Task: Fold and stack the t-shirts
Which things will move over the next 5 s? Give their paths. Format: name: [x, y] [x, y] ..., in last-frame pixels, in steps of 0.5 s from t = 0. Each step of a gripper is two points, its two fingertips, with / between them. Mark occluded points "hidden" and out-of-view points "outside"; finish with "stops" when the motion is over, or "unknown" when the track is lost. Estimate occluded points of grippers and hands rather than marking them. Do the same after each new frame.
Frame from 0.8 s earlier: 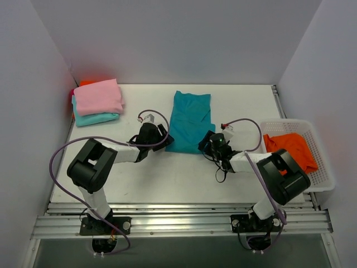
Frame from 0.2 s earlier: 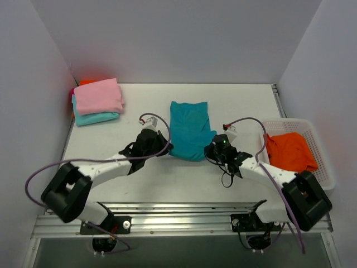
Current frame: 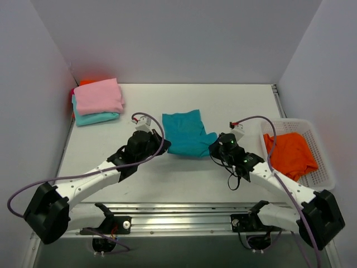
dark teal t-shirt: [187, 135] [187, 136] [186, 131] [185, 126] [185, 126] [185, 126] [191, 126] [178, 118] [154, 103] [120, 89] [107, 96]
robot's left gripper: [170, 143]/[170, 143] [165, 142]/[165, 142] [161, 124]/[161, 124] [146, 91]/[157, 83] [142, 125]/[154, 118] [151, 126]/[162, 120] [176, 124]/[176, 124] [171, 114]/[171, 114] [149, 91]/[149, 91] [117, 74]/[117, 74] [73, 91]/[87, 82]
robot's right gripper: [210, 147]/[211, 148] [207, 136]/[208, 136] [204, 122]/[205, 123] [210, 101]/[225, 110] [210, 103]/[227, 113] [212, 107]/[228, 116] [217, 108]/[233, 118] [221, 110]/[236, 120] [222, 108]/[236, 118] [223, 107]/[236, 118] [219, 112]/[232, 123]

